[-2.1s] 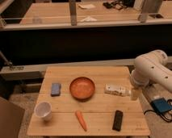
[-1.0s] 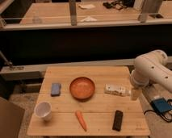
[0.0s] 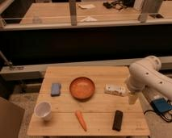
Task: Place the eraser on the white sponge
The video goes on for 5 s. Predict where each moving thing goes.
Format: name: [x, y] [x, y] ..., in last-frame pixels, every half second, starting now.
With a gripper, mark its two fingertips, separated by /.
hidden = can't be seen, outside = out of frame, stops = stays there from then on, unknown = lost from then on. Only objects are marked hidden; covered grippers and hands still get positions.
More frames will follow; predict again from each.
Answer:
robot's right gripper: [130, 104]/[125, 85] [128, 107]/[121, 88] [127, 109]/[119, 91] [127, 111]/[118, 92] [127, 113]/[116, 94] [126, 114]/[114, 96] [125, 116]/[113, 98] [125, 117]/[111, 100] [124, 118]/[110, 102] [124, 120]/[110, 103] [124, 121]/[109, 105]

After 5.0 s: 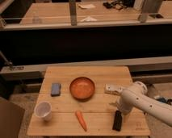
black eraser: [118, 121] [118, 121] [118, 121] [118, 121] [118, 121] [118, 121] [118, 121] [118, 120] [116, 118] [113, 114] [108, 107]
robot's right gripper: [124, 121]/[109, 105] [123, 122]/[109, 106] [123, 123]/[109, 107] [122, 123]/[108, 107] [122, 124]/[108, 108] [122, 125]/[108, 109] [122, 125]/[109, 110] [118, 122]/[112, 114] [116, 119]/[114, 117] [113, 115]/[111, 113] [109, 108]/[107, 106]

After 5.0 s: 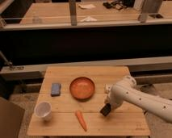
black eraser: [108, 107] [105, 104] [99, 99] [94, 96] [89, 93] [85, 91] [81, 90] [77, 90] [74, 89] [72, 88] [69, 88]
robot's right gripper: [109, 108]/[107, 106] [104, 104]/[102, 102] [100, 100]/[99, 99] [94, 96]/[93, 95] [87, 93]/[86, 92] [84, 92]/[83, 90] [81, 90]/[79, 89] [77, 89]/[76, 88] [73, 89]/[72, 88] [71, 89]/[69, 88] [70, 89]/[66, 87]

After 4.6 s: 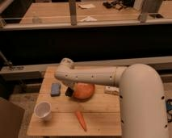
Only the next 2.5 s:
black eraser: [71, 88] [69, 88] [67, 88] [64, 88] [61, 88] [58, 89]
robot's right gripper: [71, 89]/[69, 88] [70, 89]/[65, 87] [72, 90]/[60, 86] [67, 89]/[60, 87] [62, 89]/[58, 88] [63, 90]/[51, 87]

